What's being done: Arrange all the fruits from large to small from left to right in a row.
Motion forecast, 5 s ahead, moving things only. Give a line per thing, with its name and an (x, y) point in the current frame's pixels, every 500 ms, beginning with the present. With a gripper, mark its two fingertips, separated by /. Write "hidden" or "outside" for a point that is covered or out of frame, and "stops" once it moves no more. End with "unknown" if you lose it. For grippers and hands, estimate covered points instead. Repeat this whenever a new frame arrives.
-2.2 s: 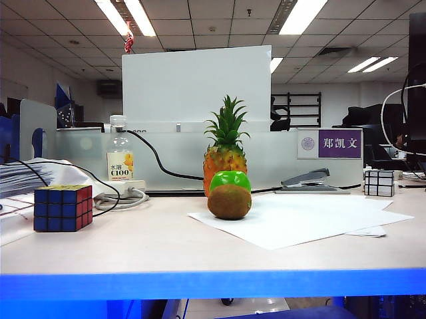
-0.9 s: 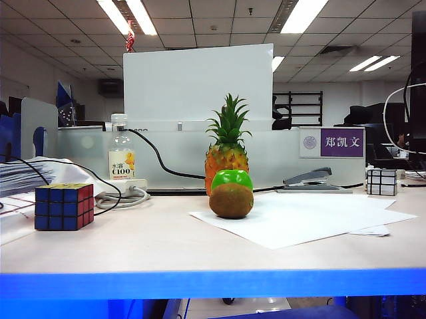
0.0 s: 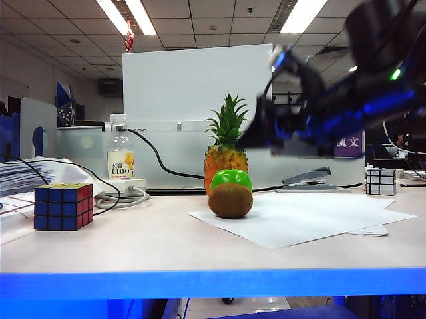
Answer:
brown kiwi: (230, 201) (230, 201) (230, 201) (230, 201) (230, 201) (219, 201) (218, 201) (217, 201) (208, 192) (239, 166) (328, 158)
robot's right gripper: (236, 147)/(271, 153) (211, 172)/(245, 171) (210, 196)/(245, 189) (213, 204)/(248, 195) (212, 211)/(245, 203) (209, 209)/(232, 204) (200, 198)/(229, 193) (199, 208)/(228, 203) (191, 206)/(210, 203) (217, 171)/(237, 170) (325, 163)/(351, 156)

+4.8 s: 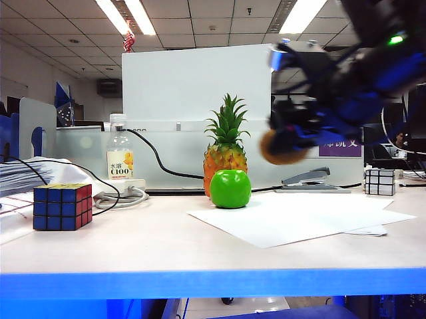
brown kiwi: (284, 146) (387, 174) (398, 178) (411, 192) (412, 211) (404, 217) (406, 218) stops
robot's right gripper: (274, 150)/(297, 146) (374, 181)/(404, 171) (385, 185)/(418, 177) (399, 197)/outside (398, 223)/outside (390, 222)/(424, 216) (366, 216)/outside (313, 150)/(367, 146) (243, 140)/(283, 136) (212, 157)/(247, 153) (210, 177)/(245, 172)

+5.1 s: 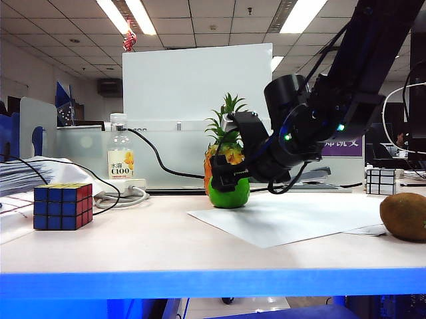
green apple: (229, 189) (225, 189) (223, 189) (222, 181) (220, 149) (248, 155) (277, 202) (274, 206) (273, 209) (273, 209) (265, 212)
robot's right gripper: (211, 186)/(246, 181) (208, 188)/(243, 183) (205, 188)/(240, 184) (207, 187)/(236, 186) (203, 146)/(233, 146) (231, 151)/(267, 147) (254, 200)/(293, 190) (232, 206)/(273, 193) (249, 211)/(291, 197) (249, 213)/(293, 200) (238, 216)/(288, 204)

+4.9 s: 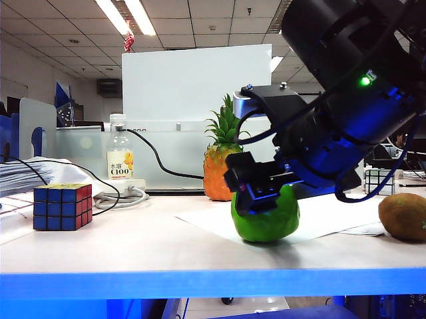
pineapple: (226, 154) (226, 154) (226, 154) (226, 154) (227, 154) (233, 155) (233, 155) (232, 155) (232, 155) (228, 143) (185, 129)
robot's right gripper: (240, 214)/(285, 203) (236, 222)/(292, 208) (230, 202)/(285, 191) (236, 109)/(281, 104) (200, 92)/(233, 88) (218, 103)/(250, 97) (218, 116)/(250, 112) (224, 117)/(246, 115) (230, 118)/(232, 118) (227, 104)/(229, 104) (183, 86)/(185, 87)

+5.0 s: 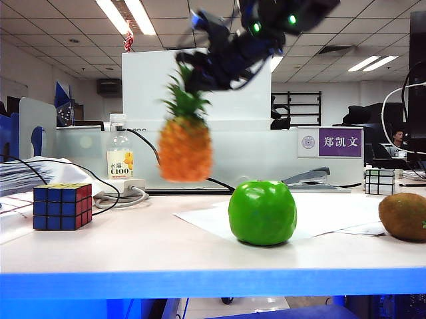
pineapple: (186, 130) (170, 99) (152, 94) (150, 146) (135, 149) (131, 161) (136, 161) (142, 163) stops
robot's right gripper: (185, 87)/(187, 88) (163, 45)/(165, 46) (140, 9)/(143, 11) (133, 63)/(136, 64) (126, 71)/(130, 72) (121, 85)/(124, 85) (98, 77)/(134, 85) (92, 59)/(147, 72) outside outside outside

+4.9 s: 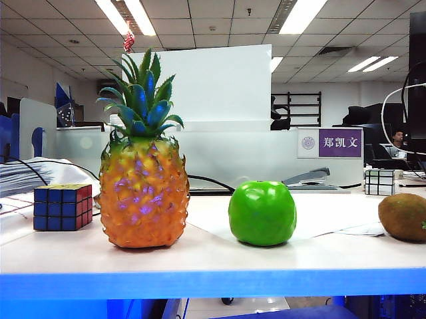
robot's right gripper: outside (417, 4)/(418, 5) (401, 25)/(402, 26) (401, 25)/(402, 26) (401, 25)/(402, 26) (401, 25)/(402, 26) (401, 25)/(402, 26) (401, 25)/(402, 26) (413, 41)/(413, 42) outside outside

